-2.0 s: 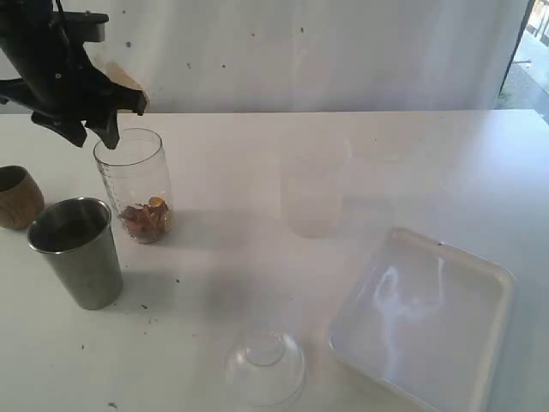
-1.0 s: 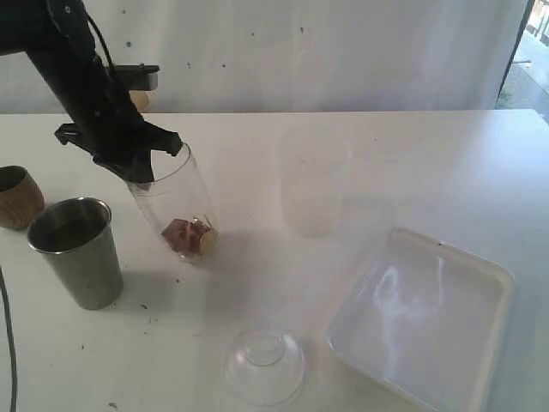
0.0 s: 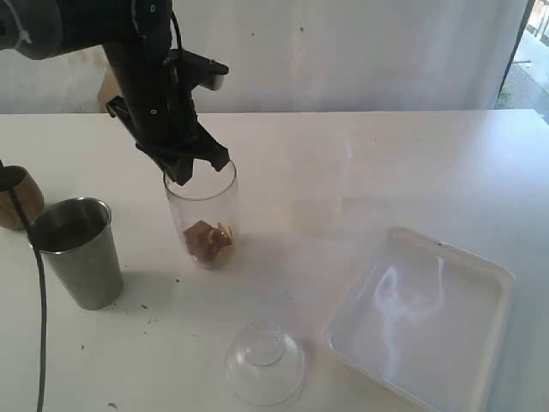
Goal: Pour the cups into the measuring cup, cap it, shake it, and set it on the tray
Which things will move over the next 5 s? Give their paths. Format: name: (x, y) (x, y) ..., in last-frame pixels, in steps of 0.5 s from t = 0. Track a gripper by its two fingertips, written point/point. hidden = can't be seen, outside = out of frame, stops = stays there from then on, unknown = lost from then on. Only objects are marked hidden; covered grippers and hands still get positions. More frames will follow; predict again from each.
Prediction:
robot's left gripper: (180, 177)/(186, 180) (164, 157)/(199, 178) (119, 45)/(165, 66) (24, 104)/(100, 133) (26, 147)/(108, 184) outside/(67, 252) (10, 273)/(90, 295) (40, 269)/(115, 289) (50, 264)/(124, 276) (55, 254)/(129, 263) (55, 255)/(128, 261)

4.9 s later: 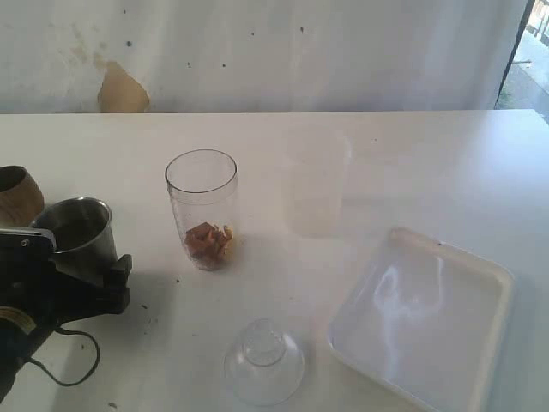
steel cup: (78, 252) (78, 252) (83, 248) (88, 238) (95, 229) (106, 206) (129, 130) (134, 70) (147, 88) (159, 95) (163, 94)
robot's left gripper: (55, 255)/(128, 261) (55, 255)/(128, 261) (64, 236)/(137, 239) (72, 233)/(125, 235) (78, 232)/(130, 235) (99, 210)/(150, 212) (131, 106)/(184, 115) (123, 64)/(177, 80) (135, 67)/(179, 95) (161, 80)/(196, 121) (161, 70)/(193, 117)

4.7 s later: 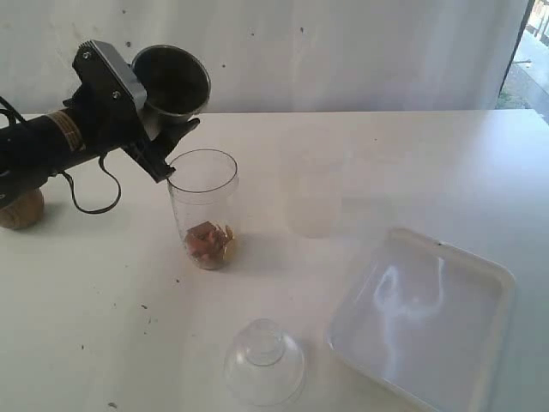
steel cup: (163, 94) (163, 93) (164, 92) (167, 93) (166, 94) (156, 90) (146, 86) (128, 111) (106, 145) (87, 172) (86, 189)
robot's left gripper: (162, 75)/(195, 120) (158, 67)/(190, 115) (159, 66)/(189, 116) (162, 64)/(186, 117) (162, 63)/(181, 118) (162, 63)/(181, 118) (156, 66)/(185, 116) (114, 110)/(158, 115) (108, 148)/(151, 152) (85, 165)/(130, 168) (85, 183)/(130, 188)

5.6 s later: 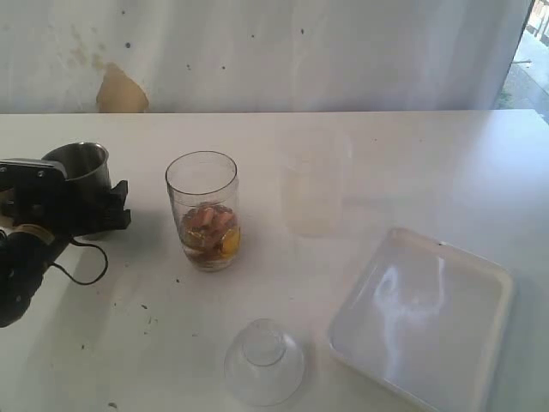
robot's left gripper: (74, 182)/(129, 186) (65, 193)/(129, 199) (44, 192)/(113, 198) (21, 169)/(98, 188) outside/(59, 142) outside outside outside outside outside outside

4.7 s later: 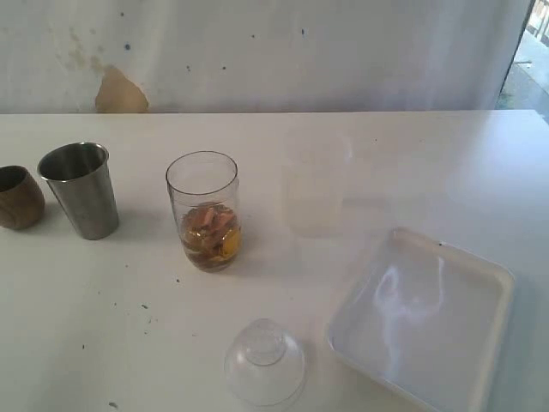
clear dome lid: (264, 363) (264, 363) (264, 363) (264, 363) (264, 363) (264, 363) (264, 363) (264, 363) (264, 363) (266, 362) (251, 332)
robot's right gripper: outside outside outside outside outside (449, 228)/(491, 212) (302, 368)/(337, 317) (230, 358)/(276, 308) (238, 368)/(281, 321) (246, 370)/(291, 328) (251, 355)/(285, 323)

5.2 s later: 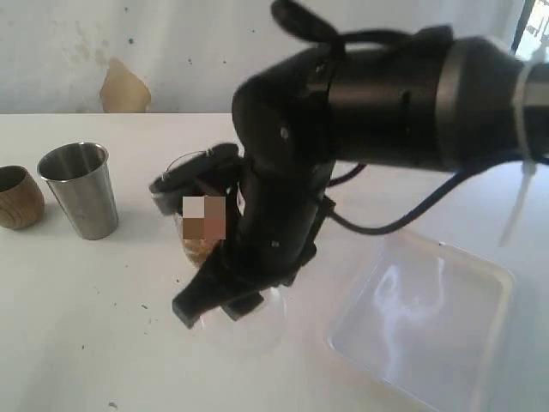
clear dome lid: (243, 315) (221, 224) (200, 160) stops
robot's right gripper: (234, 317)/(270, 285) (185, 130)/(229, 107) (181, 149)/(221, 131) (182, 153)/(221, 134) (185, 151)/(224, 132) (181, 162)/(218, 144) (173, 162)/(219, 140) (165, 141)/(213, 120) (179, 95)/(179, 95) (182, 134)/(182, 134) (185, 135)/(185, 134)

